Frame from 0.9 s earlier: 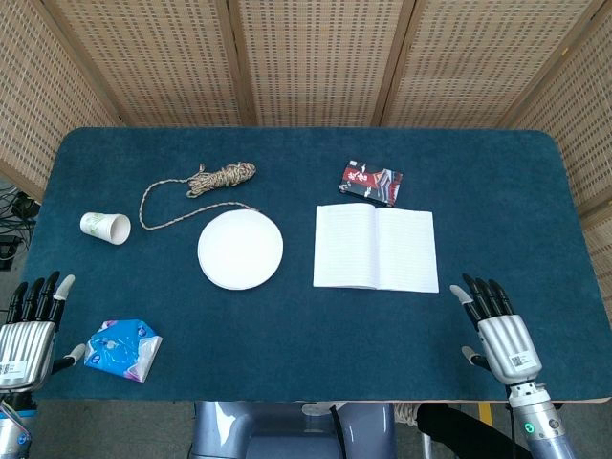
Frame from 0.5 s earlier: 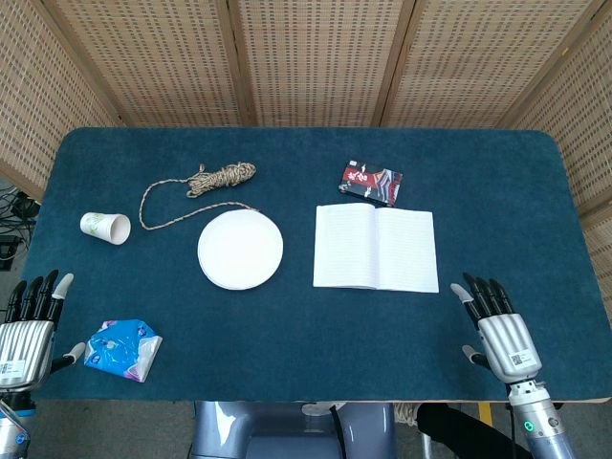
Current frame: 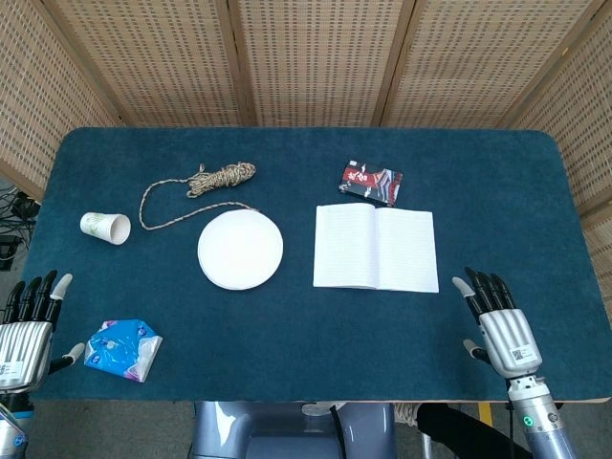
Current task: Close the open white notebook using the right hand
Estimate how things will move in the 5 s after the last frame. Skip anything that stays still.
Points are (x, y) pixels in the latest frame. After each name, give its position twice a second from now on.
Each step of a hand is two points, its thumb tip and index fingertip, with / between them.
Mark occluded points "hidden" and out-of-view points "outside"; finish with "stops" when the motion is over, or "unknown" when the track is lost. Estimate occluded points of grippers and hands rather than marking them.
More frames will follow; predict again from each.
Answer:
left robot hand: (82, 345)/(70, 275) (82, 342)/(68, 273) (82, 339)/(66, 270) (78, 338)/(60, 268) (76, 336)/(56, 266) (76, 336)/(56, 266) (78, 338)/(61, 268) (78, 336)/(59, 266) (78, 336)/(60, 266) stops
right robot hand: (466, 341)/(454, 279) (420, 312)/(408, 250) (368, 302)/(351, 241) (332, 301)/(313, 241) (318, 298)/(298, 249) (324, 295)/(309, 249) (335, 290)/(320, 246) (339, 287)/(324, 245) (341, 285)/(327, 244) (343, 277)/(331, 237) (344, 268)/(337, 232)

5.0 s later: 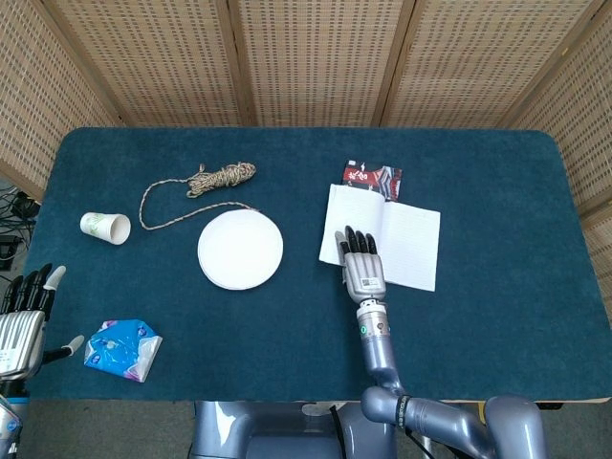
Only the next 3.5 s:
white notebook: (381, 238) (385, 235) (392, 234) (399, 234) (404, 234) (411, 232) (415, 237) (415, 241)
left robot hand: (82, 338)/(64, 267) (83, 338)/(65, 268) (85, 338)/(67, 268) (86, 339)/(68, 268) (86, 339)/(69, 269) (88, 340)/(71, 270) stops
right robot hand: (344, 268)/(337, 232) (351, 261)/(349, 222) (360, 261)/(361, 221) (368, 258)/(372, 217) (379, 257)/(385, 215) (395, 261)/(405, 219) (414, 265)/(429, 223) (423, 280)/(437, 230)

